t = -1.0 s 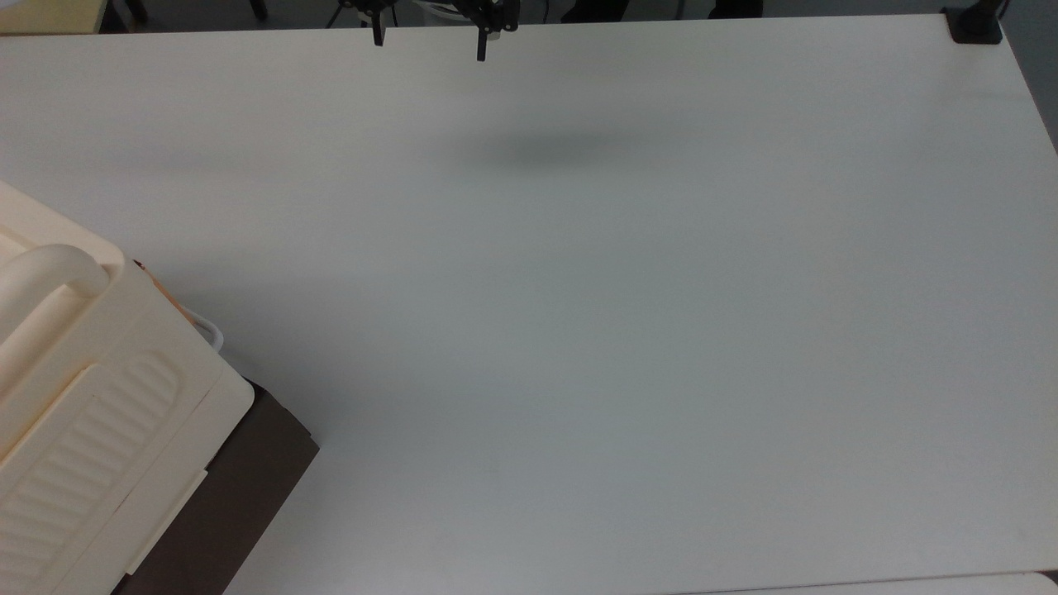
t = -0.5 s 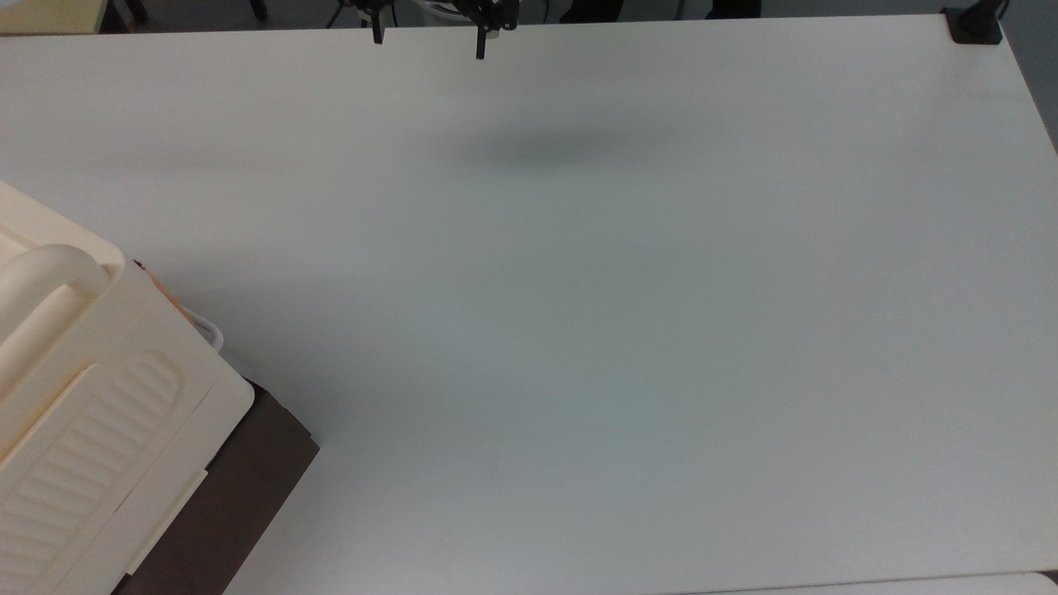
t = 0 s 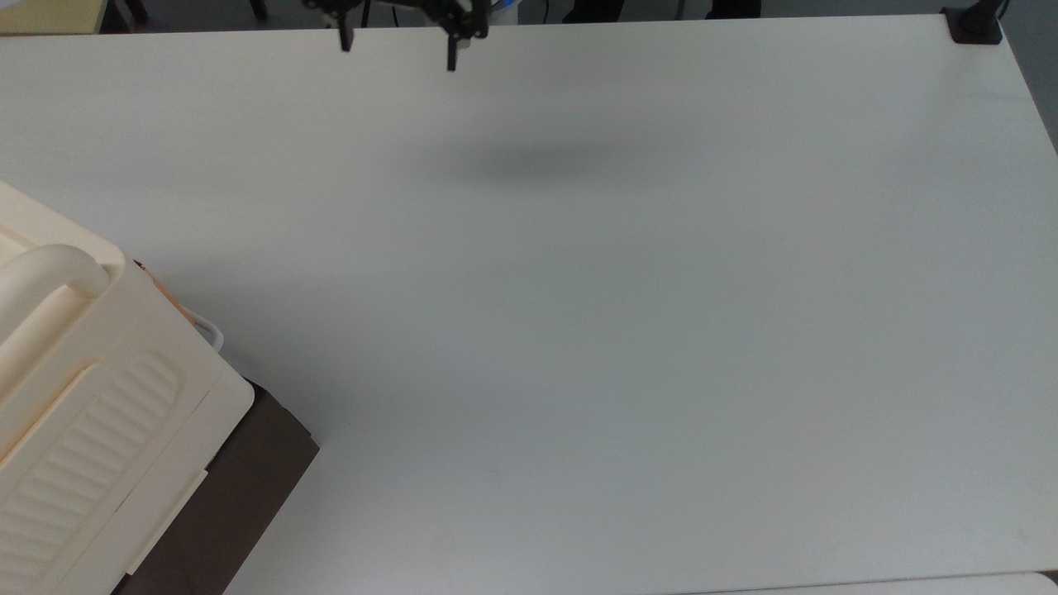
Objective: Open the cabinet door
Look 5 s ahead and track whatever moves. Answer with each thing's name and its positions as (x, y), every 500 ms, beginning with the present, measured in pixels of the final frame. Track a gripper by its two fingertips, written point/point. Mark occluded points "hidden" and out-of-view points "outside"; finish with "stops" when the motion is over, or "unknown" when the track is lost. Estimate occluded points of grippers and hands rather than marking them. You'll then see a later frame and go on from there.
cream plastic cabinet door: (60, 240) (60, 240) (60, 240) (60, 240) (60, 240) (60, 240) (62, 237) (87, 202) stops
gripper: (353, 50)/(449, 67) (210, 115)/(307, 151) (132, 204)/(217, 249) (101, 241)/(188, 292) (127, 271)/(183, 306) (144, 287)/(172, 305) (154, 289)/(167, 297) (240, 198)/(272, 216) (277, 113)/(369, 152) (217, 118)/(330, 150) (139, 188)/(253, 225)

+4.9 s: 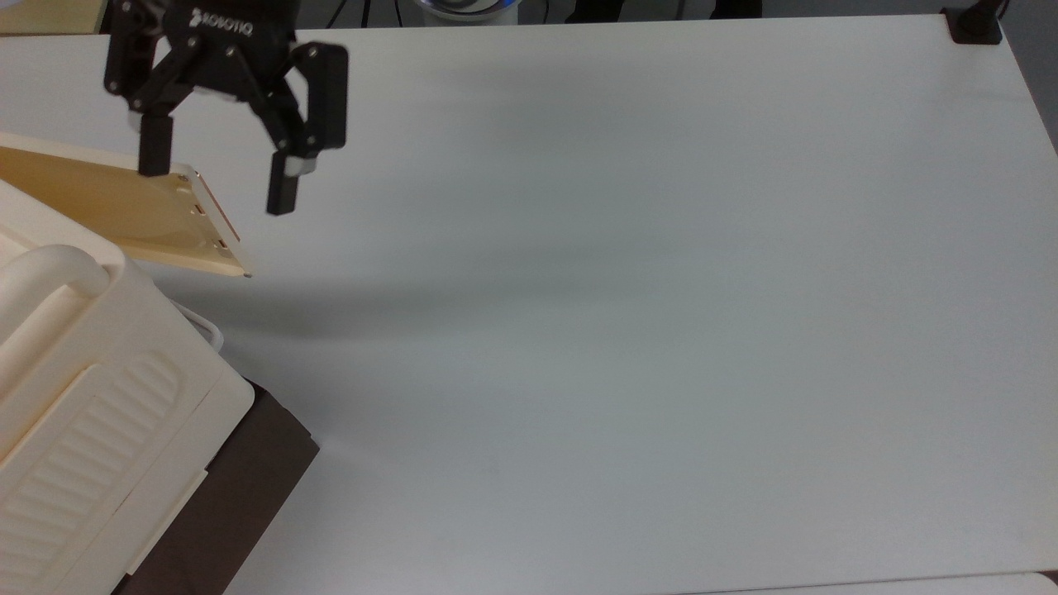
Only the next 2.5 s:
cream plastic cabinet door: (89, 197) (89, 197) (95, 155) (86, 120) (73, 99) (68, 91)
gripper: (153, 179)/(268, 215) (110, 189)/(223, 231) (118, 158)/(229, 201) (162, 82)/(270, 112) (155, 56)/(254, 84) (276, 73)/(373, 91)

